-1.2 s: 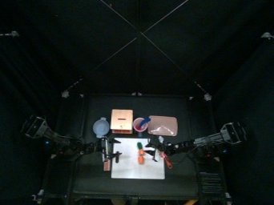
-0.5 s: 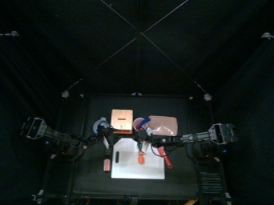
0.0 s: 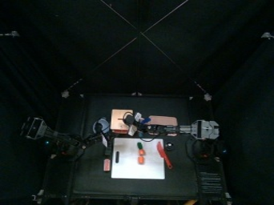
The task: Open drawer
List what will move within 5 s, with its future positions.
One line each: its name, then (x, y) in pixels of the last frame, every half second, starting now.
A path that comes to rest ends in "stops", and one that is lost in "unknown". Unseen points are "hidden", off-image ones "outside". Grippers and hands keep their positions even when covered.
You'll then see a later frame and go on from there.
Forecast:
wooden drawer with red front: (122, 126) (122, 126) (122, 126) (122, 126) (122, 126) (122, 126) (122, 129) (122, 135) (122, 136) stops
robot's left gripper: (116, 135) (115, 134) (118, 135) (119, 133) (121, 131) (121, 132) (122, 138) (121, 147) (122, 149) stops
robot's right gripper: (126, 122) (120, 120) (121, 122) stops

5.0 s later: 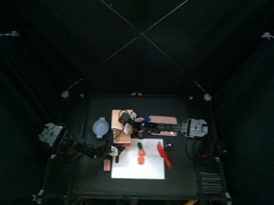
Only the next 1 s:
robot's left gripper: (122, 151) (122, 152) (116, 149)

